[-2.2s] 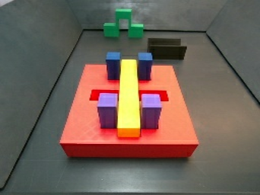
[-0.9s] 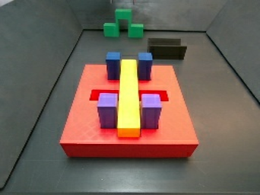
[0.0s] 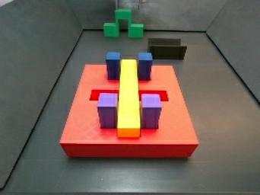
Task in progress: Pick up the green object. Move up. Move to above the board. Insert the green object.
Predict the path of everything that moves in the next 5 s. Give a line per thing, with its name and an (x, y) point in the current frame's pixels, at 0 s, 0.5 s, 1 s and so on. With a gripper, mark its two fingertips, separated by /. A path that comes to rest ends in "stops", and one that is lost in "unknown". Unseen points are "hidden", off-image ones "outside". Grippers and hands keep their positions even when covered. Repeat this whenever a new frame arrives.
green arch-shaped block: (123, 24) (123, 24) (122, 24) (120, 23) (118, 23) (117, 23) (118, 22) hidden hidden hidden hidden
gripper: (138, 9)/(117, 7) (134, 12)/(113, 9) (129, 19)/(109, 17) (128, 20)/(108, 18) (122, 18)/(113, 17) (122, 18)/(113, 17) (123, 18)/(114, 17) (123, 6)/(114, 5) outside outside outside

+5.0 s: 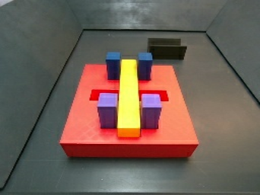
green arch-shaped block: hidden hidden hidden (101, 2) (98, 28) (113, 32) (127, 47) (136, 51) (141, 48) (138, 54) (135, 61)
gripper: outside outside outside outside (112, 14)/(85, 12) (126, 22)/(101, 22) (141, 40)/(117, 41) (155, 49)/(134, 49) (153, 43)/(131, 43) (136, 55)/(115, 54) (143, 56)/(122, 55)

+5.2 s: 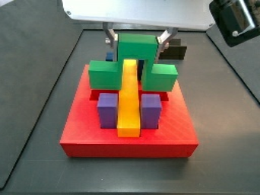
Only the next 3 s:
green arch-shaped block: (134, 64) (134, 60) (130, 63) (131, 69) (131, 76) (131, 83) (131, 86)
gripper: (145, 59)/(124, 58) (145, 57)/(125, 55) (141, 59)/(121, 57) (142, 65)/(122, 63) (143, 72)/(124, 71) (141, 84)/(123, 82) (141, 87)/(123, 86)

